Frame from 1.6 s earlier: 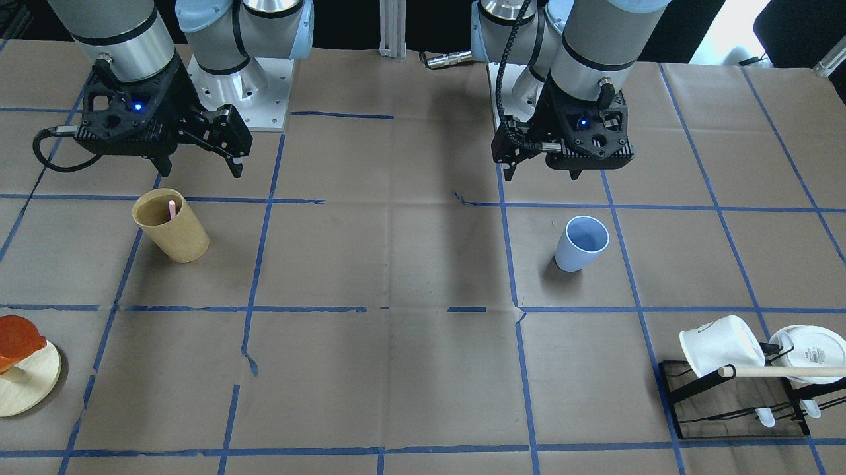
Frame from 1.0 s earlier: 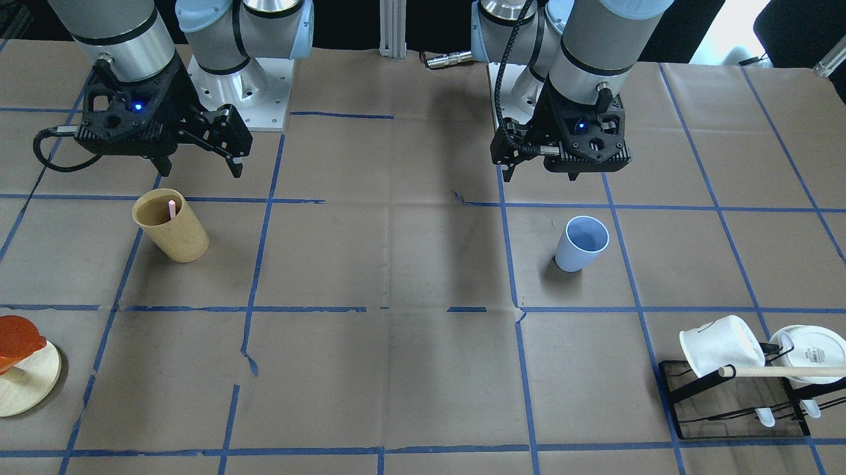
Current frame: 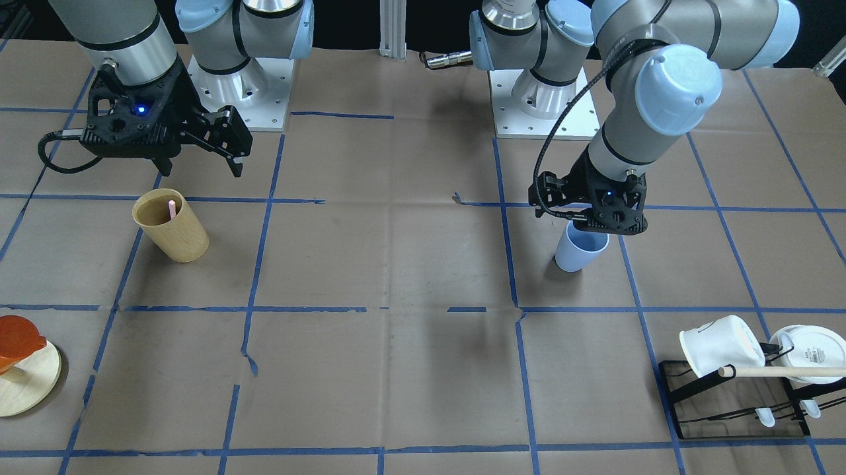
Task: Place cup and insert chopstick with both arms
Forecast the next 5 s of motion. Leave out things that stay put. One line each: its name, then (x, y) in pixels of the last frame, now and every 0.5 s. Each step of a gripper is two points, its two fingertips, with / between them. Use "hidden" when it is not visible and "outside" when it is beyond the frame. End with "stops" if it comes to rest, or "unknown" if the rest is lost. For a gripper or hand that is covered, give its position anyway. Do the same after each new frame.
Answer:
light blue cup: (580, 244) (580, 244) (576, 246) (561, 252) (545, 258) (515, 268) (443, 284) (379, 297) stops
robot's left gripper: (591, 216)/(539, 212) (590, 234)/(543, 230) (576, 237)/(542, 235) (563, 240)/(555, 240) (554, 247)/(552, 247) (488, 266)/(485, 266) (382, 296)/(379, 297) (362, 297)/(359, 298) (367, 298)/(358, 302) (407, 278)/(359, 295) (511, 227)/(451, 229)
robot's right gripper: (238, 174)/(173, 173) (231, 178)/(166, 175) (221, 178)/(153, 183) (220, 179)/(157, 202) (206, 188)/(149, 215) (197, 188)/(139, 213) (200, 199)/(141, 221) (204, 205)/(148, 227) (200, 204)/(149, 224) (190, 206)/(158, 218) (182, 207)/(168, 212)

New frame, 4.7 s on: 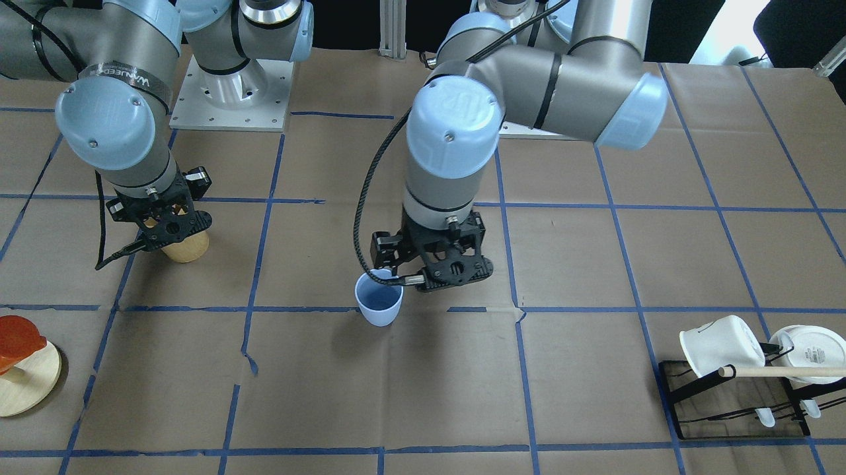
pink chopstick: hidden hidden hidden hidden hidden (161, 170) (197, 180) (288, 211) (321, 225) (344, 237) (368, 248)
robot's left gripper: (447, 261)/(392, 273) (542, 203)/(482, 198) (574, 176)/(515, 166) (586, 172)/(525, 164) stops
robot's right gripper: (185, 207)/(164, 215) (179, 207)/(170, 211) (175, 208)/(169, 210) (161, 206)/(155, 208) (142, 196)/(135, 198) (139, 162)/(131, 164) (183, 148)/(174, 150) (279, 180)/(271, 183) (340, 224)/(333, 227) (355, 228)/(347, 231) (363, 227)/(356, 230)

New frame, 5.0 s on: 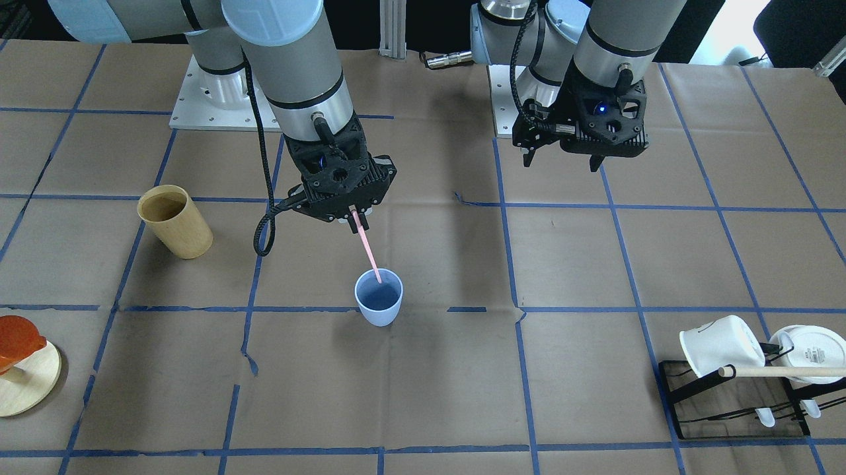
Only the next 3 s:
pink chopstick: (368, 248) (358, 268) (351, 283) stops
robot's right gripper: (363, 227)/(356, 230) (368, 238)/(360, 241) (386, 236)/(343, 251) (329, 213)/(260, 228) (251, 170)/(182, 174) (245, 146)/(178, 148) (245, 139)/(178, 140)

